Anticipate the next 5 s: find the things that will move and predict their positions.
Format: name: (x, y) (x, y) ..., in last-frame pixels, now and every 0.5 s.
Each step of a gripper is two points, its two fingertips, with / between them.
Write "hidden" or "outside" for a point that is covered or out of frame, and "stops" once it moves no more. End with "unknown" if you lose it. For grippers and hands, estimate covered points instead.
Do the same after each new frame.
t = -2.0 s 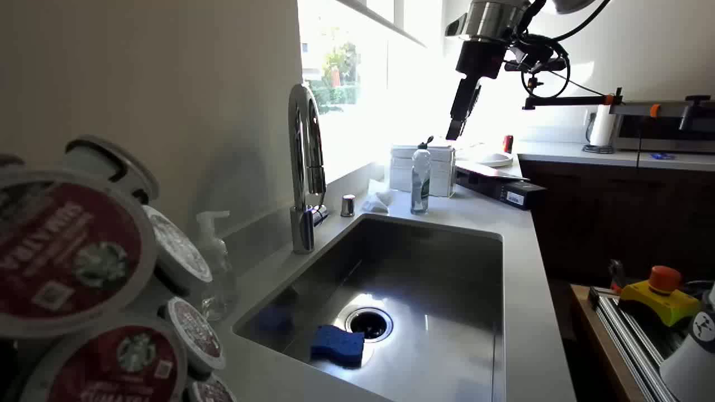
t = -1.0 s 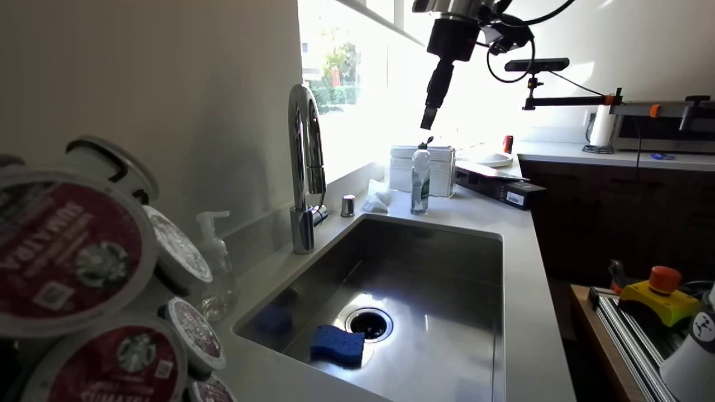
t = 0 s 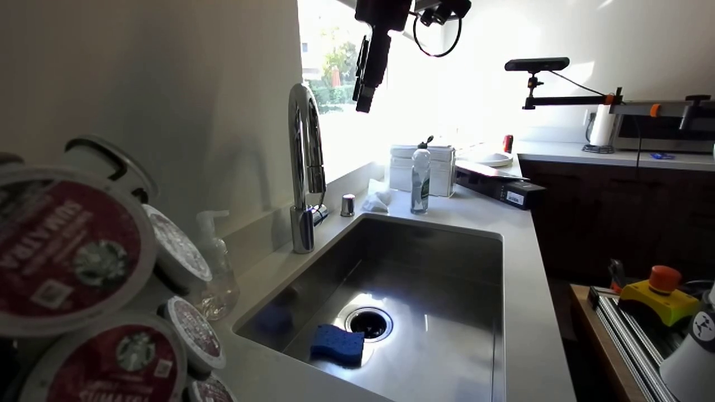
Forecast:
gripper: (358, 101)/(362, 113) (358, 101)/(362, 113) (344, 105)/(352, 113) (330, 122)/(346, 126) (314, 136)/(343, 137) (308, 160)/(353, 163) (310, 192)/(365, 200) (298, 195)/(353, 206) (273, 217)/(333, 240) (239, 226)/(302, 257) (194, 225)/(255, 267)

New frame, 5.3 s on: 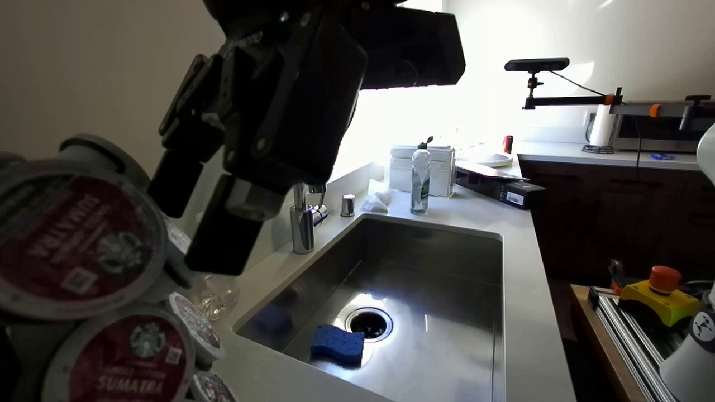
gripper: (161, 215)/(212, 269) (141, 195)/(176, 253) (144, 185)/(175, 240) (162, 171)/(194, 215) (191, 156)/(237, 186) (189, 149)/(238, 177) (189, 149)/(238, 177) (189, 149)/(238, 177) (182, 138)/(231, 164) (178, 133)/(226, 158) (171, 137)/(217, 165)

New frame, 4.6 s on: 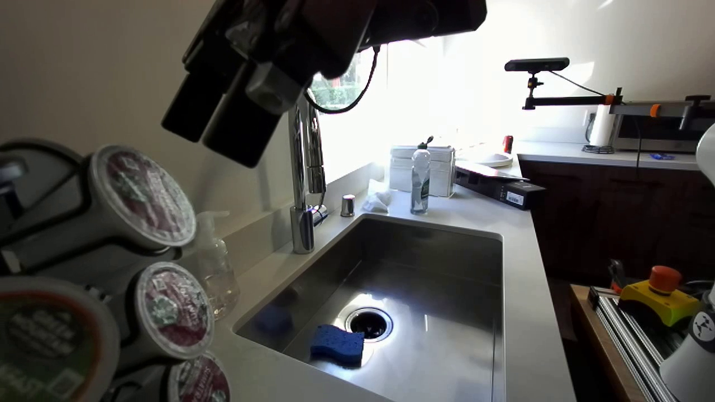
gripper: (179, 136)/(227, 161) (167, 136)/(212, 166) (165, 145)/(199, 188) (158, 145)/(178, 194) (159, 145)/(167, 205) (159, 149)/(167, 217) (157, 177)/(159, 213) (170, 179)/(174, 206) (176, 128)/(188, 183) (174, 143)/(183, 201) (164, 153)/(176, 227)

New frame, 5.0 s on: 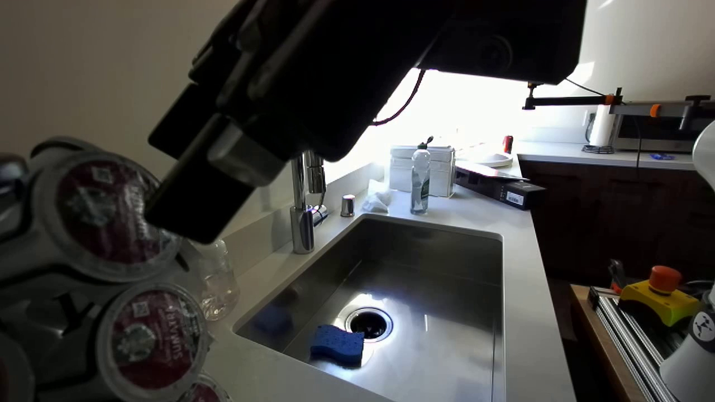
gripper: (164, 153)/(176, 227) (151, 167)/(160, 262) (119, 162)/(99, 263) (86, 165)/(39, 277) (52, 200)/(15, 271) (49, 200)/(14, 265) (60, 197)/(29, 261) (70, 184)/(39, 248) (115, 105)/(75, 168) (142, 115)/(116, 173) (166, 138)/(157, 198)

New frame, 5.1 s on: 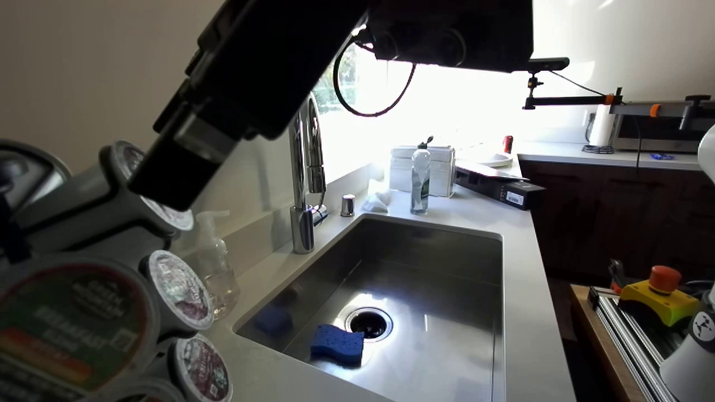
gripper: (166, 139)/(157, 198) (160, 151)/(151, 204) (166, 149)/(158, 211) (163, 152)/(152, 216) (157, 168)/(143, 238) (154, 160)/(137, 225) (146, 174)/(131, 222) (143, 178)/(130, 216) (142, 177)/(130, 215) (147, 177)/(135, 215) (154, 176)/(145, 213)

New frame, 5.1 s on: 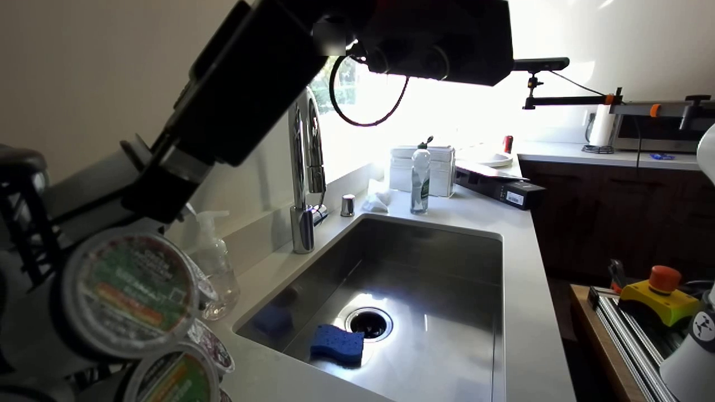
gripper: (156, 175)/(147, 211) (158, 172)/(149, 210) (151, 152)/(144, 174) (153, 152)/(150, 158) (150, 152)/(150, 153) (148, 135)/(148, 135) (162, 115)/(156, 131) (196, 107)/(200, 148) (207, 120)/(220, 167) (207, 132)/(223, 184) (194, 140)/(207, 192)

